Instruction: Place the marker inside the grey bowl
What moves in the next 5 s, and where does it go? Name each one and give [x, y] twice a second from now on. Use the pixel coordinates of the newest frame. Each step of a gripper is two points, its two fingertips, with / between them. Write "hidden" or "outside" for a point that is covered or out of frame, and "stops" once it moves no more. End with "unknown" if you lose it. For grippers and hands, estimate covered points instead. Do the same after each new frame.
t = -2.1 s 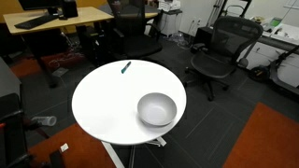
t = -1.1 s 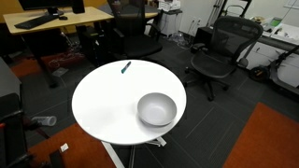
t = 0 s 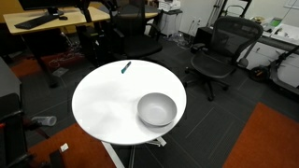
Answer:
gripper: [113, 22]/[90, 21] [123, 34]/[103, 33] [127, 38]/[109, 37] [129, 41]/[113, 40] [130, 48]/[115, 47] [131, 56]/[117, 55] [133, 61]/[121, 59] [136, 63]/[124, 62] [135, 65]/[122, 63] [133, 67]/[122, 65] [131, 67]/[127, 66]

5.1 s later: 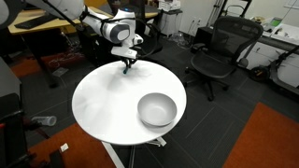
teal marker: [127, 68] [132, 62] [137, 55] [142, 52] [144, 57] [149, 67] [155, 77] [158, 87] [159, 96] [158, 104] [155, 113]
gripper: [130, 67]/[128, 67] [134, 62]/[132, 62] [141, 54]/[139, 54] [145, 51]/[143, 50] [148, 57]/[146, 56] [154, 68]/[151, 66] [161, 78]/[159, 76] [163, 90]/[162, 87] [163, 98]/[162, 95] [163, 103]/[162, 98] [170, 100]/[165, 88]

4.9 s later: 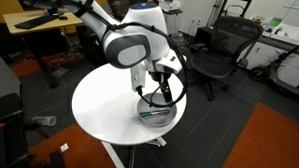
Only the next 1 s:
gripper: [169, 101]/[164, 90] [169, 88]/[162, 74] [154, 77]/[147, 63]

